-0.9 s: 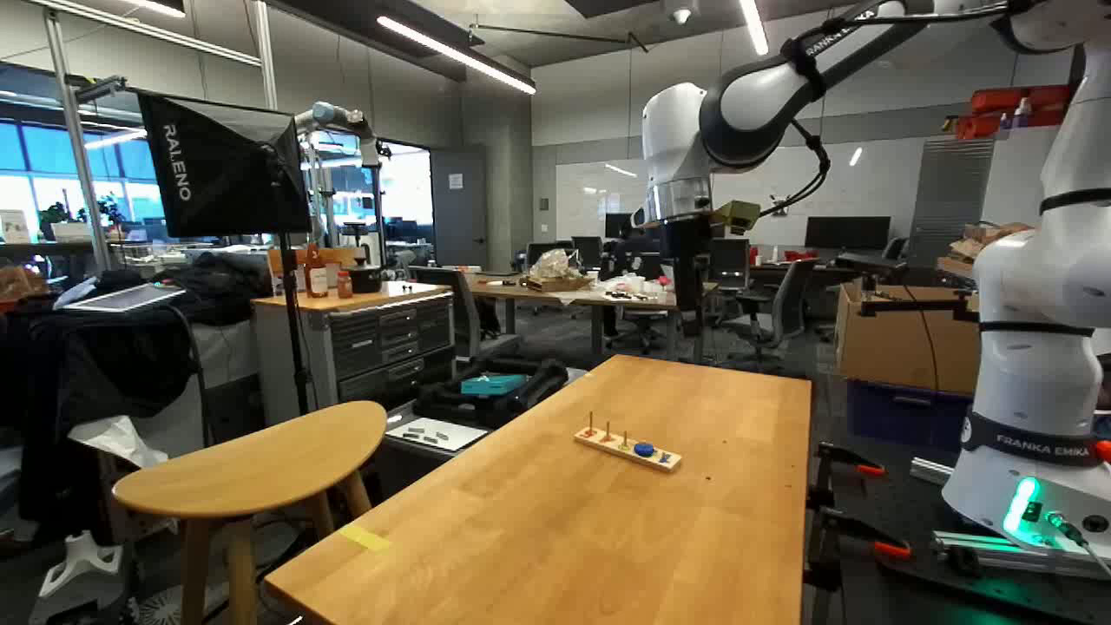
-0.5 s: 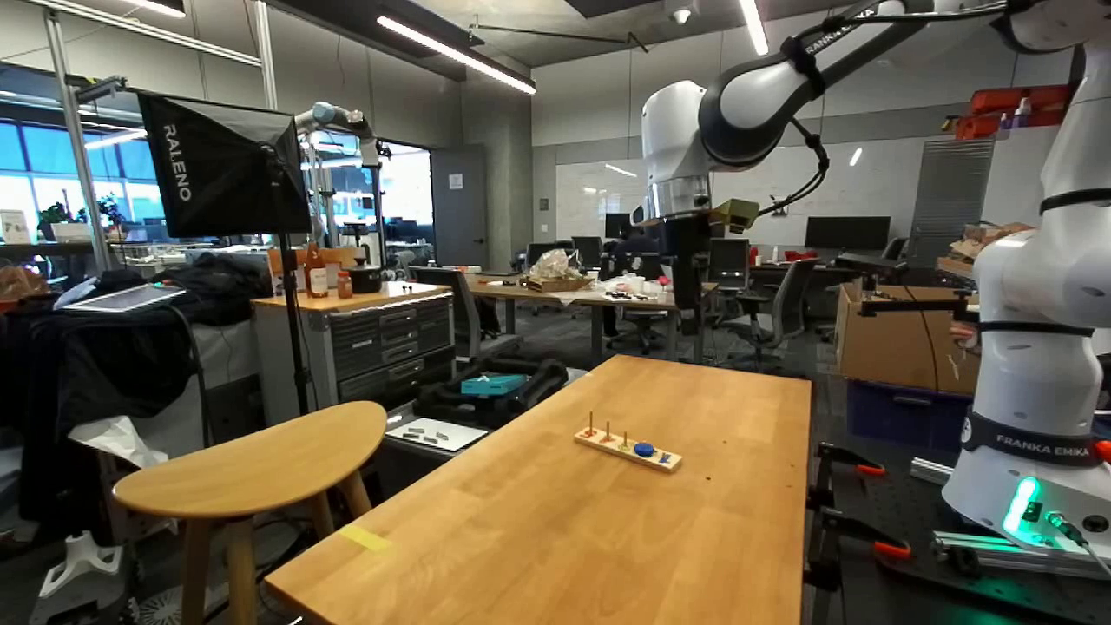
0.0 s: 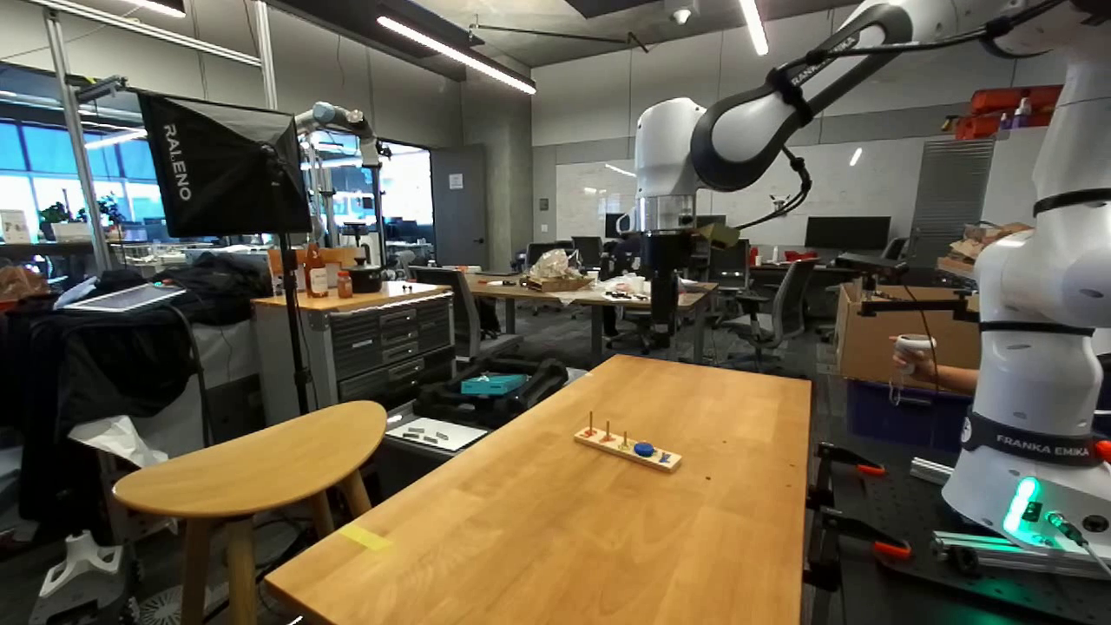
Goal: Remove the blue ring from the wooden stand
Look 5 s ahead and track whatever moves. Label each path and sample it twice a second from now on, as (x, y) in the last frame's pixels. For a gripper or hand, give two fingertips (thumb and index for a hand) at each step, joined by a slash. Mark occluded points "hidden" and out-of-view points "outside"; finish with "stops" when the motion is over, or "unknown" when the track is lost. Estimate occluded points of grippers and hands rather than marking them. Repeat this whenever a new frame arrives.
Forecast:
blue ring: (644, 450) (644, 450) (644, 450) (644, 450) (644, 450) (641, 448) (641, 448) (621, 421) (631, 394) (667, 424) (672, 429)
human hand: (908, 352)/(894, 356) (892, 372)/(879, 374) (877, 341)/(867, 346) (866, 322)/(857, 331) (861, 321)/(852, 333) (864, 321)/(856, 332) (874, 315)/(863, 327) (888, 309)/(879, 321) (888, 340)/(876, 349) (884, 329)/(873, 340) (919, 269)/(908, 279)
gripper: (668, 336)/(663, 348) (637, 372)/(625, 388) (646, 397)/(634, 415) (653, 418)/(641, 439) (650, 435)/(638, 455) (642, 445)/(635, 456) (640, 445)/(635, 455) (626, 426)/(619, 435) (628, 387)/(620, 394) (671, 417)/(663, 425) (665, 405)/(650, 424)

